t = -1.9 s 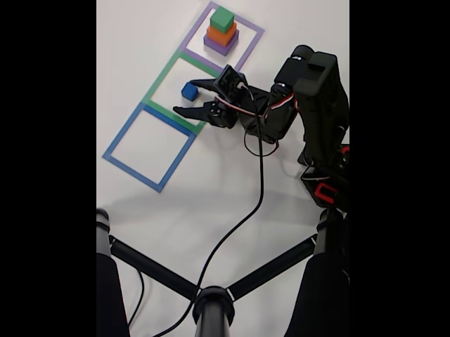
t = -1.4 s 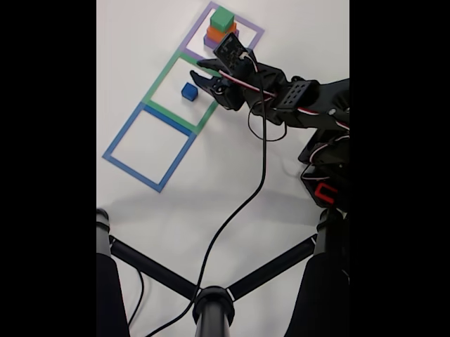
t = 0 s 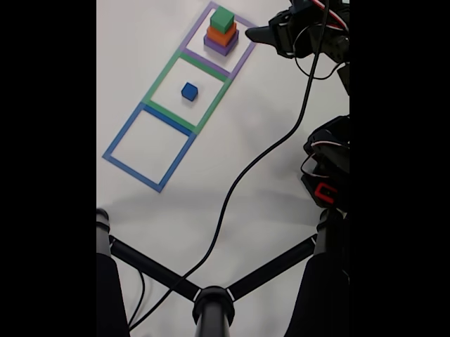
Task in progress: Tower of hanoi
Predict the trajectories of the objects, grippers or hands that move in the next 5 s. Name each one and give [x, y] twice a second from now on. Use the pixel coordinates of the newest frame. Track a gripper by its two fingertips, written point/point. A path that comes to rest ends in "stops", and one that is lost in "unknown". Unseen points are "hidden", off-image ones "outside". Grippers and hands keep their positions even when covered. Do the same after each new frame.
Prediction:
green cube: [222, 20] [222, 20] [222, 20] [222, 20] [222, 20] [222, 20] [222, 19] [223, 17] [218, 13] hidden [239, 15]
black robot gripper: [283, 0]/[245, 32] [266, 10]/[226, 37] [255, 14]/[214, 40] [248, 14]/[209, 42] [238, 11]/[200, 39] [232, 9]/[197, 34] [228, 8]/[200, 28] [228, 8]/[209, 20] [223, 5]/[205, 17] [224, 1]/[206, 3] [246, 3]/[223, 26]

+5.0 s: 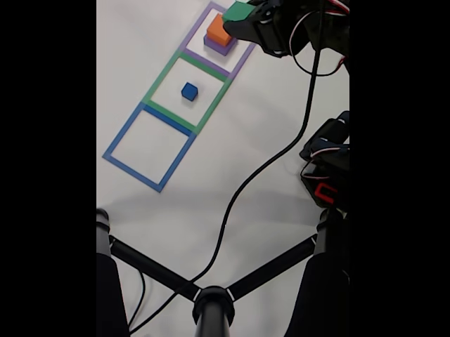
green cube: [239, 15] [229, 65] [202, 101] [171, 124] [157, 135] [149, 138] [149, 142] [150, 143] stops
black robot gripper: [246, 3]/[223, 26] [230, 50]/[214, 81] [201, 86]/[191, 115] [169, 112]/[162, 135] [155, 123]/[149, 146] [146, 126]/[141, 148] [146, 131]/[141, 152] [148, 132]/[142, 159] [149, 132]/[144, 165] [165, 110]/[161, 136] [186, 82]/[182, 97]

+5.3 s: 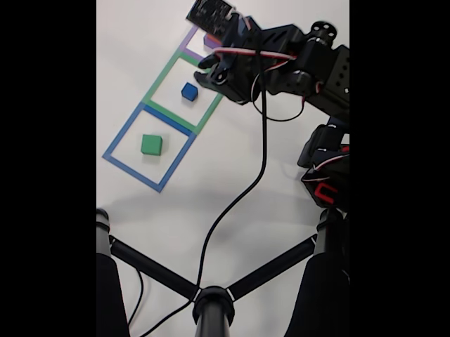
small blue cube: [190, 91] [190, 91] [190, 91] [190, 91] [190, 91] [190, 91] [190, 91] [190, 90] [195, 84] [200, 76] [205, 68]
black robot gripper: [198, 65]/[194, 74] [211, 63]/[199, 79] [224, 61]/[204, 85] [220, 65]/[200, 90] [211, 70]/[192, 97] [203, 75]/[184, 103] [195, 79]/[178, 105] [192, 81]/[182, 97] [196, 75]/[187, 90] [202, 67]/[192, 84] [208, 59]/[197, 78]

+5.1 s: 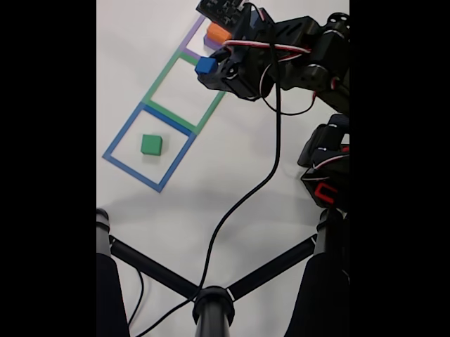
small blue cube: [206, 67] [212, 95] [190, 120] [163, 132] [148, 136] [149, 137] stops
black robot gripper: [210, 57]/[198, 77] [212, 83]/[205, 109] [189, 108]/[184, 132] [162, 121]/[157, 141] [147, 127]/[142, 145] [147, 128]/[143, 145] [147, 130]/[143, 146] [145, 129]/[140, 155] [132, 116]/[127, 139] [169, 78]/[166, 89] [230, 27]/[224, 35]

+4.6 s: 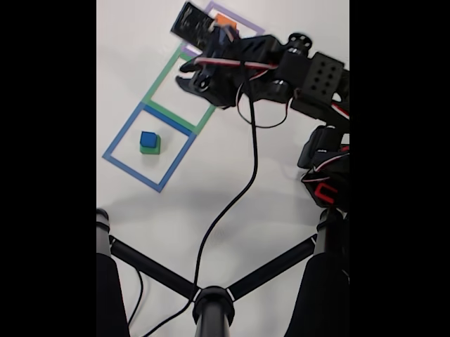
black robot gripper: [179, 69]/[176, 78] [243, 16]/[236, 24] [273, 0]/[259, 8] [272, 0]/[231, 29] [262, 12]/[220, 40] [258, 16]/[216, 43] [251, 16]/[211, 43] [244, 17]/[206, 42] [238, 18]/[202, 42] [234, 19]/[203, 40] [234, 19]/[208, 34]

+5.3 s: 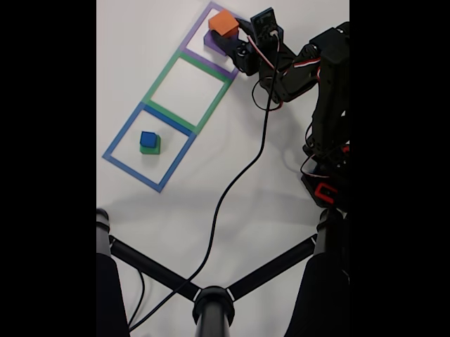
orange block: [224, 25] [219, 16] [224, 10] [236, 22] [247, 42] [214, 61] [200, 78] [197, 82] [194, 84] [192, 86] [191, 86]
black robot gripper: [234, 18]/[211, 31] [229, 9]/[205, 23] [235, 1]/[210, 19] [248, 9]/[222, 34] [260, 25]/[234, 58] [225, 48]/[203, 76] [210, 67]/[191, 91] [206, 71]/[188, 93] [202, 73]/[185, 95] [199, 75]/[183, 97] [198, 76]/[181, 98]

